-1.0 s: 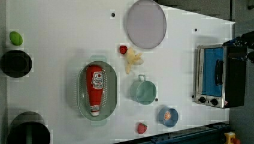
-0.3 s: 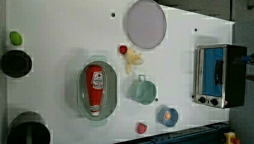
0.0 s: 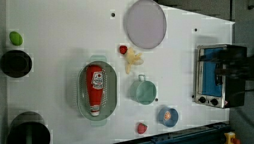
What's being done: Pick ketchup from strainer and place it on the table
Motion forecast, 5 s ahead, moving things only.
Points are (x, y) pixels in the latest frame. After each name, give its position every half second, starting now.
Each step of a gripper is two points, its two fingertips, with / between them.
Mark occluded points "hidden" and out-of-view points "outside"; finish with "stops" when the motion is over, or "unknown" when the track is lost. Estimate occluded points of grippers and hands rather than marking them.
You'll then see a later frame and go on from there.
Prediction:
red ketchup bottle: (95, 88) (95, 88) (95, 88) (95, 88) (96, 88) (99, 85) (109, 83) (130, 73) (160, 55) (195, 49) (194, 58)
black robot gripper: (199, 59)/(215, 72) (125, 89)/(127, 92) (95, 99)/(105, 105) (86, 94)/(100, 97) (86, 90)/(102, 92) (91, 87)/(105, 89) (100, 84)/(114, 86) (118, 73)/(134, 76) (149, 54)/(164, 58) (185, 47)/(198, 52) (184, 57)/(198, 62)

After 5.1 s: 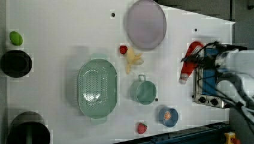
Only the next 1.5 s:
red ketchup bottle: (191, 61) (172, 69) (164, 73) (164, 73)
black robot gripper: (181, 60)/(194, 65) (169, 67)/(178, 71) (166, 69)/(179, 75) (196, 50)/(207, 62)

